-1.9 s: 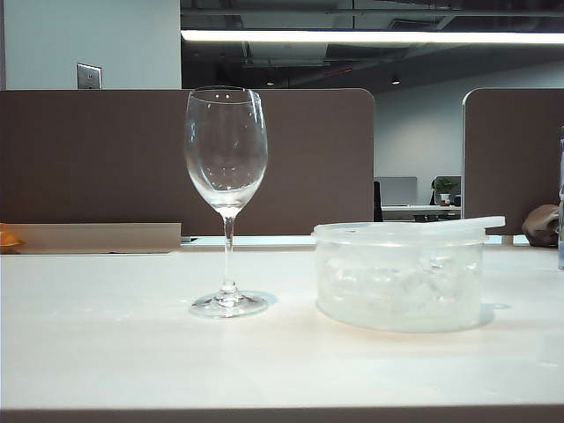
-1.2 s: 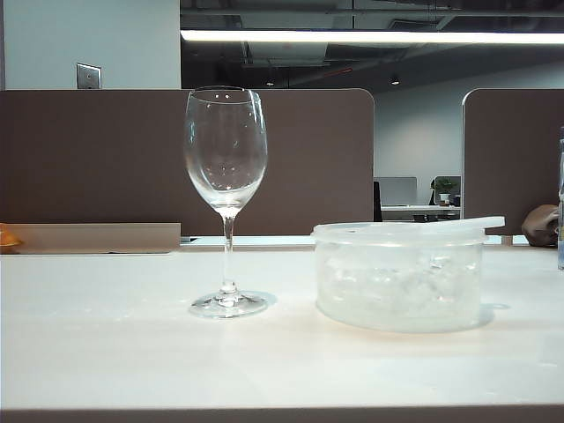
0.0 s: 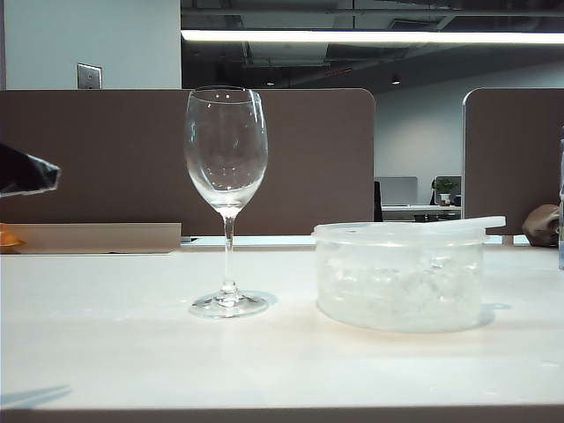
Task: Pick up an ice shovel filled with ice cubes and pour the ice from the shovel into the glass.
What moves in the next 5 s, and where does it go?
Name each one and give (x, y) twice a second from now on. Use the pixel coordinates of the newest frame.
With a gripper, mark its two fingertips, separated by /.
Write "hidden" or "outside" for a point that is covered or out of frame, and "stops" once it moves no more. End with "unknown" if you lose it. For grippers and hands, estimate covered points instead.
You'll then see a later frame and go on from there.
robot's right gripper: outside outside (510, 122)/(520, 135) (560, 182)/outside outside (561, 167)/outside (532, 201)/(551, 237) (498, 199)/(518, 243) (468, 199)/(487, 240) (467, 208)/(485, 249) (467, 217)/(476, 236)

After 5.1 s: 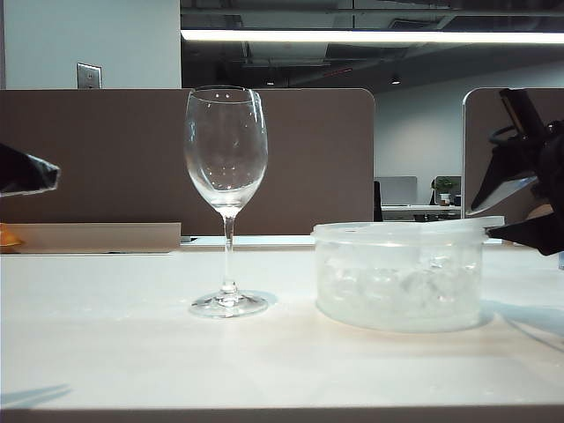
translucent plastic ice shovel: (415, 241) (411, 229) (406, 209) (401, 179) (390, 129) (373, 86) (364, 55) (340, 24) (326, 27) (307, 24) (303, 35)
clear ice cube: hidden hidden hidden hidden hidden hidden hidden hidden (265, 47) (247, 43) (239, 54)
robot's right gripper: (467, 216)/(476, 236) (465, 208)/(467, 212) (465, 197)/(466, 201) (462, 163)/(462, 167) (457, 128)/(457, 132) (426, 79)/(426, 83) (420, 45)/(420, 49) (397, 18)/(397, 22) (385, 21)/(386, 25) (370, 17)/(371, 22) (367, 24)/(368, 29)

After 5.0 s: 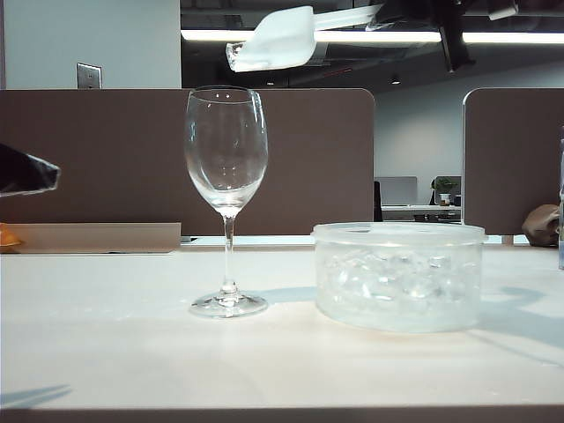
translucent plastic ice shovel: (302, 36) (305, 49) (308, 49) (310, 49) (309, 48) (308, 20) (332, 30) (382, 81) (420, 152) (412, 200) (418, 220)
clear ice cube: (238, 56) (240, 72) (233, 129) (226, 186) (226, 188) (234, 189) stops
clear ice cube: hidden hidden hidden (248, 76) (248, 73) (218, 172) (215, 181) stops
robot's left gripper: (41, 184)/(41, 184) (41, 184)/(41, 184) (41, 184)/(41, 184) (41, 184)/(41, 184) (41, 184)/(41, 184) (41, 184)/(41, 184) (41, 184)/(41, 184) (41, 184)/(41, 184) (38, 185)/(38, 185) (27, 187)/(28, 187) (27, 187)/(28, 187)
robot's right gripper: (367, 25)/(368, 29) (368, 35)/(369, 39) (367, 27)/(368, 32) (367, 29)/(368, 33) (367, 24)/(368, 28) (361, 2)/(363, 6) (375, 2)/(377, 6) (418, 45)/(421, 48) (443, 108)/(447, 110) (443, 161)/(447, 164) (448, 168)/(472, 189)

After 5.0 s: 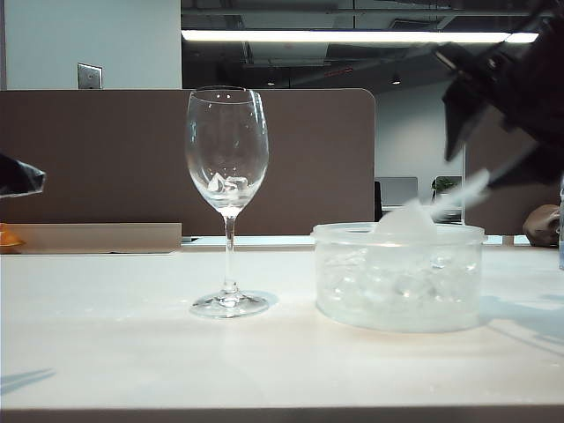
translucent plastic ice shovel: (418, 220) (415, 226) (413, 231) stops
robot's left gripper: (27, 187)/(28, 187) (21, 188)/(22, 188) outside outside outside stops
robot's right gripper: (448, 169)/(472, 189) (520, 156)/(549, 174) outside outside outside outside outside outside outside outside outside

